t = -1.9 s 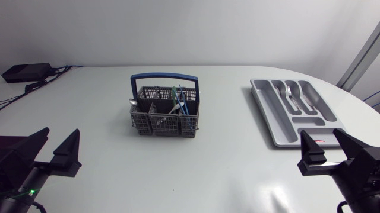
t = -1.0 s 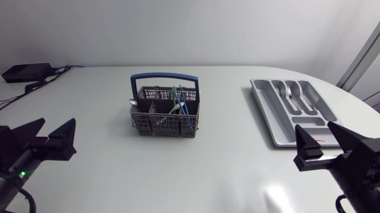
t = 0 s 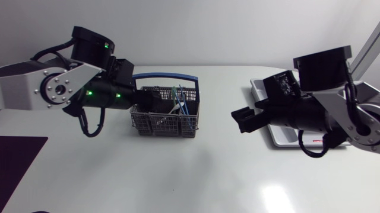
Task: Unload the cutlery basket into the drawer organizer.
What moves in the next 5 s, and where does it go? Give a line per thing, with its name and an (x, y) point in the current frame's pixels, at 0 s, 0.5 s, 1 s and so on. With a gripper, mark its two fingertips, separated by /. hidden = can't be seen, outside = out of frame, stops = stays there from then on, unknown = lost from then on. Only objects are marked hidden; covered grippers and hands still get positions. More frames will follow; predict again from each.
blue chopstick: (186, 110) (186, 109) (186, 108) (183, 100) (187, 68) (205, 98) (213, 110) (215, 121) (250, 114) (277, 110) (277, 116)
robot's left gripper: (143, 100)/(165, 103) (170, 96)/(181, 95) (179, 96)/(182, 95) (178, 82)/(179, 82) (187, 47)/(188, 47) (207, 90)/(208, 90) (212, 88)/(213, 88) (205, 81)/(216, 81) (179, 57)/(197, 53) (173, 84)/(189, 85) (177, 96)/(188, 97)
robot's right gripper: (230, 116)/(256, 106) (222, 121)/(245, 112) (220, 122)/(244, 113) (219, 121)/(242, 110) (223, 119)/(247, 101) (214, 119)/(234, 101) (210, 117)/(217, 110) (211, 123)/(212, 123) (247, 118)/(247, 118) (286, 105)/(286, 105) (274, 118)/(285, 118)

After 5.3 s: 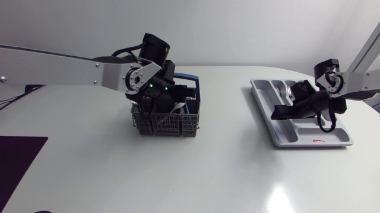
blue chopstick: (186, 106) (187, 106) (189, 106) (188, 106) (187, 106) (186, 106) (182, 103) (193, 95) (200, 72) (211, 97) (211, 97)
robot's left gripper: (179, 96)/(188, 96) (185, 93)/(191, 94) (189, 98)/(189, 98) (185, 100)/(190, 100) (183, 91)/(190, 91) (186, 95)/(190, 95) (185, 88)/(185, 88) (194, 74)/(195, 74) (206, 55)/(206, 55) (216, 80)/(216, 80) (215, 79)/(216, 79)
robot's right gripper: (270, 120)/(288, 119) (267, 122)/(286, 120) (266, 122)/(286, 120) (264, 123)/(284, 121) (263, 123)/(283, 120) (264, 122)/(284, 119) (261, 126)/(281, 123) (256, 122)/(277, 116) (238, 119)/(257, 107) (210, 118)/(225, 106) (210, 115)/(214, 111)

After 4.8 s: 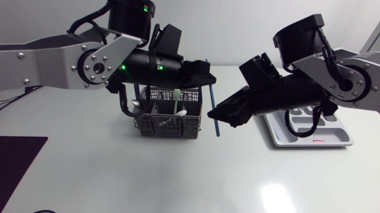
blue chopstick: (212, 98) (210, 96) (227, 111) (273, 113) (275, 121) (274, 123) stops
green plastic spoon: (176, 106) (176, 106) (176, 106) (176, 106) (176, 106) (176, 106) (176, 106) (176, 106) (176, 106) (171, 105) (170, 86)
robot's left gripper: (217, 80)/(217, 80) (214, 79)/(217, 79) (189, 51)/(205, 47) (165, 77)/(181, 78) (164, 80)/(179, 82) (164, 88)/(179, 91) (167, 94)/(181, 98) (171, 95)/(183, 99) (178, 91)/(183, 93) (176, 89)/(177, 89) (176, 67)/(176, 67)
robot's right gripper: (207, 117)/(217, 109) (211, 114)/(212, 114) (229, 126)/(229, 126) (278, 124)/(279, 124) (278, 122)/(284, 122) (274, 123)/(294, 122) (266, 128)/(288, 127) (259, 128)/(281, 126) (259, 127)/(281, 124) (258, 129)/(280, 126) (254, 124)/(277, 119)

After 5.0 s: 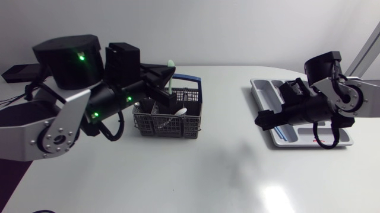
green plastic spoon: (170, 86) (186, 92) (200, 98) (204, 101) (204, 106) (229, 114) (301, 113) (329, 123) (331, 132) (326, 136) (320, 140)
robot's left gripper: (176, 67)/(176, 67) (189, 58)/(189, 58) (207, 74)/(208, 74) (211, 78)/(211, 78) (207, 79)/(215, 77) (190, 57)/(205, 52) (170, 70)/(188, 72) (169, 88)/(188, 95) (164, 91)/(184, 99) (162, 95)/(182, 104) (157, 103)/(177, 115)
robot's right gripper: (254, 124)/(277, 119) (228, 119)/(247, 109) (201, 118)/(214, 108) (197, 109)/(202, 105) (198, 110)/(198, 109) (225, 120)/(225, 120) (302, 115)/(302, 115) (326, 128)/(326, 128) (327, 140)/(333, 130) (325, 122)/(342, 103) (253, 113)/(271, 104)

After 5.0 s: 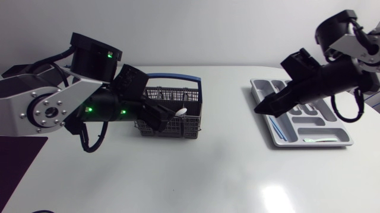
white plastic spoon: (173, 118) (173, 118) (173, 118) (173, 118) (172, 118) (171, 117) (166, 117) (162, 114) (174, 109) (196, 117) (200, 142)
robot's left gripper: (157, 103)/(177, 115) (153, 106)/(172, 119) (155, 100)/(174, 115) (151, 103)/(170, 117) (151, 102)/(169, 117) (152, 102)/(170, 117) (152, 103)/(170, 117) (148, 101)/(166, 116) (145, 97)/(164, 112) (166, 119)/(181, 143) (186, 135)/(196, 166)
robot's right gripper: (253, 113)/(271, 104) (209, 110)/(227, 107) (185, 109)/(205, 110) (177, 106)/(197, 109) (174, 110)/(189, 114) (175, 109)/(183, 111) (170, 111)/(174, 112) (164, 110)/(165, 110) (172, 97)/(173, 97) (204, 106)/(204, 106) (208, 140)/(208, 140)

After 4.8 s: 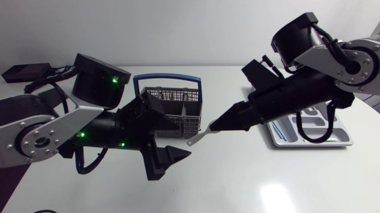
white plastic spoon: (205, 133) (194, 155) (194, 158) (198, 154) (199, 121) (198, 115) (196, 108) (196, 106) (197, 106) (201, 103) (260, 108)
robot's left gripper: (180, 127)/(192, 156) (191, 145)/(198, 174) (195, 158)/(196, 165) (199, 163)/(199, 163) (204, 131)/(204, 131) (206, 121)/(206, 121) (202, 114)/(202, 114) (202, 114)/(202, 114) (203, 115)/(203, 115) (199, 113)/(207, 120) (165, 110)/(179, 122)
robot's right gripper: (210, 129)/(210, 129) (201, 152)/(201, 152) (202, 155)/(202, 155) (208, 159)/(214, 146) (202, 133)/(213, 121) (191, 120)/(200, 116) (192, 107)/(202, 104) (191, 104)/(201, 102) (191, 103)/(193, 102) (194, 101)/(194, 101) (250, 109)/(250, 109)

